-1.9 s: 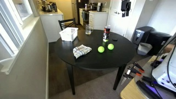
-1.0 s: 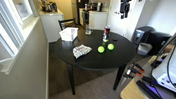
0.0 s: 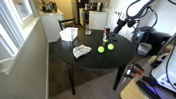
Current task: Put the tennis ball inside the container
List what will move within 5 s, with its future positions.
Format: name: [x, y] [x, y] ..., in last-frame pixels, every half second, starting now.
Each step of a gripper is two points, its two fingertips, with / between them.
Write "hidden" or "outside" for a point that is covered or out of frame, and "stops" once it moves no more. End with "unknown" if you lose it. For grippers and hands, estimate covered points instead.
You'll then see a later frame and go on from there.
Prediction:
gripper: [117, 34]/[113, 36] [115, 39]/[111, 41] [113, 41]/[110, 43] [115, 46]/[112, 48] [114, 45]/[112, 48] [114, 44]/[111, 47] [113, 45]/[111, 48] [111, 45]/[109, 48] stops

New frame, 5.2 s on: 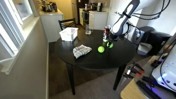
green tennis ball: [110, 45] [108, 34] [111, 24] [115, 21] [116, 21] [116, 21] [116, 21] [115, 20] [114, 20] [111, 22] [108, 24]
gripper: [110, 44]/[109, 47] [108, 34]/[106, 37] [112, 23]/[109, 26] [115, 20]/[112, 23] [117, 20]/[114, 23] [117, 20]/[114, 23] [117, 20]/[114, 23] [117, 19]/[114, 22] [115, 19]/[112, 21] [112, 21]/[109, 23] [108, 23]/[105, 25]

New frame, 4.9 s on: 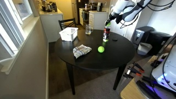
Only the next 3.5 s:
green tennis ball: [108, 24] [106, 24] [107, 24] [107, 24] [108, 29] [107, 36] stops

